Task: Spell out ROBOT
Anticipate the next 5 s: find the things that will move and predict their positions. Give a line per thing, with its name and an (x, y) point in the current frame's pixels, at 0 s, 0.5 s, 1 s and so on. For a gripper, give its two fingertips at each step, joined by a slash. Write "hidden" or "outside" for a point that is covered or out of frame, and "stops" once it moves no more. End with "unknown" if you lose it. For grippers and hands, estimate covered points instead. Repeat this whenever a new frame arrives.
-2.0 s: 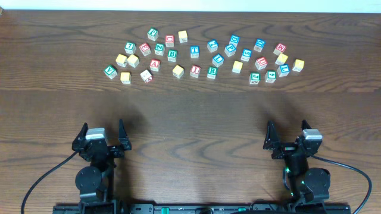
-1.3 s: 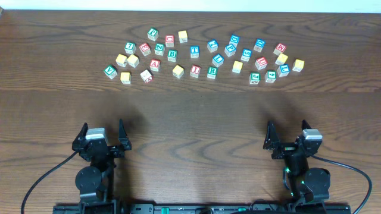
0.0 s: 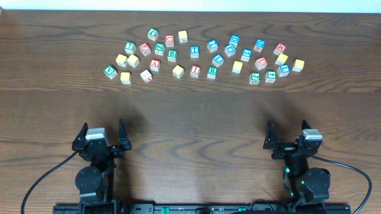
robot's left gripper: (93, 123)/(125, 120) (93, 123)/(125, 120) (94, 123)/(126, 120) (94, 123)/(126, 120) (88, 120)/(122, 116) (80, 99)/(117, 97) (83, 73)/(119, 72) (88, 53)/(122, 51) (95, 58)/(126, 55) (97, 65)/(126, 56) (97, 64)/(126, 55)
robot's right gripper: (270, 121)/(301, 121) (270, 121)/(301, 121) (270, 121)/(302, 120) (270, 122)/(302, 120) (274, 117)/(309, 114) (278, 99)/(316, 96) (274, 74)/(311, 69) (271, 57)/(304, 55) (265, 59)/(294, 59) (258, 60)/(286, 60) (262, 58)/(289, 60)

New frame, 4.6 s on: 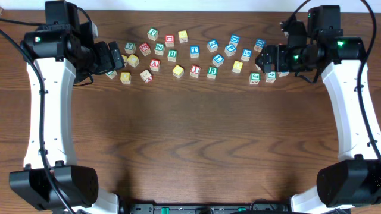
green R block: (212, 73) (212, 73) (212, 73) (212, 73) (212, 73) (212, 73) (212, 73) (212, 73) hidden hidden (207, 91)
robot's left gripper: (97, 65)/(126, 56) (97, 64)/(126, 54) (97, 62)/(125, 53) (97, 63)/(126, 53) (100, 62)/(128, 54) (60, 70)/(90, 58) (58, 71)/(87, 58) stops
robot's right gripper: (256, 61)/(284, 60) (261, 59)/(288, 61) (257, 58)/(283, 59) (256, 55)/(283, 55) (242, 49)/(265, 50) (211, 52)/(227, 54) (211, 60)/(225, 63) (207, 66)/(219, 68) (208, 70)/(216, 71) (210, 72)/(216, 72) (204, 88)/(209, 88)

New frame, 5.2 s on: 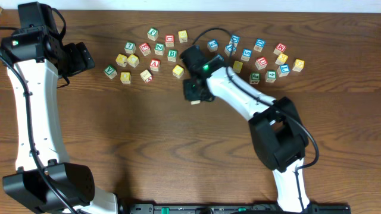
green R block: (195, 98) (180, 103) (182, 105) (183, 107) (183, 108) (182, 106) stops
robot's left gripper: (57, 71)/(88, 58) (57, 71)/(88, 58) (57, 71)/(88, 58) (57, 71)/(88, 58) (57, 71)/(88, 58) (57, 71)/(88, 58) (57, 71)/(88, 58) (57, 71)/(88, 58) (57, 71)/(88, 58) (56, 66)/(87, 53) (83, 59)/(105, 51)
robot's right gripper: (192, 95)/(197, 95) (178, 100)/(183, 100) (179, 102)/(185, 102) (178, 102)/(186, 102) (179, 104)/(187, 103) (178, 103)/(184, 103) (176, 100)/(182, 101) (176, 102)/(188, 102) (166, 83)/(180, 81) (179, 71)/(195, 69) (205, 57)/(225, 56)

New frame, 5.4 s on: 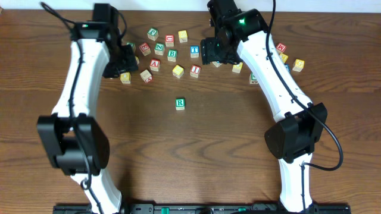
robot's left gripper: (121, 66)/(136, 62) (123, 68)/(137, 66) (117, 66)/(131, 65) (119, 70)/(133, 68) (123, 72)/(130, 71) (123, 68)/(130, 67) (163, 67)/(170, 67) (206, 88)/(213, 89) (200, 100)/(207, 100) (193, 99)/(200, 99) (189, 96)/(197, 95)
robot's right gripper: (205, 58)/(227, 57) (205, 60)/(228, 58) (205, 60)/(228, 59) (205, 61)/(228, 59) (205, 61)/(228, 59) (207, 55)/(229, 54) (251, 35)/(274, 39) (271, 34)/(296, 41) (271, 37)/(297, 44) stops

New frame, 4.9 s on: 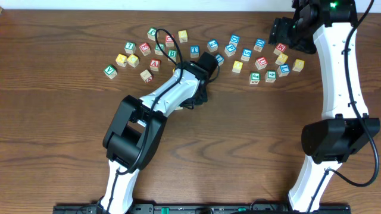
robot's left gripper: (189, 96)/(196, 95) (188, 97)/(197, 95) (191, 86)/(201, 85) (168, 72)/(178, 70) (132, 64)/(144, 61) (104, 62)/(116, 58) stops
robot's right gripper: (271, 39)/(296, 46) (271, 39)/(296, 46) (271, 39)/(297, 46) (262, 41)/(288, 46) (240, 44)/(266, 47) (230, 43)/(256, 45) (219, 44)/(244, 46) (214, 44)/(240, 46) (214, 43)/(240, 46) (216, 43)/(240, 46) (227, 39)/(252, 44)

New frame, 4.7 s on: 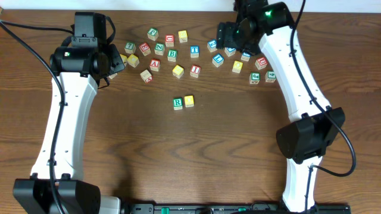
robot's left gripper: (105, 61)/(117, 56) (105, 61)/(117, 56) (105, 61)/(117, 56) (132, 42)/(143, 40) (168, 35)/(178, 34) (170, 39)/(180, 39) (166, 41)/(177, 42) (165, 43)/(177, 44) (166, 44)/(176, 44) (165, 46)/(176, 46) (167, 48)/(174, 48)
robot's right gripper: (220, 41)/(245, 45) (230, 39)/(255, 44) (241, 46)/(266, 51) (241, 45)/(266, 51) (250, 47)/(276, 53) (253, 48)/(281, 53) stops

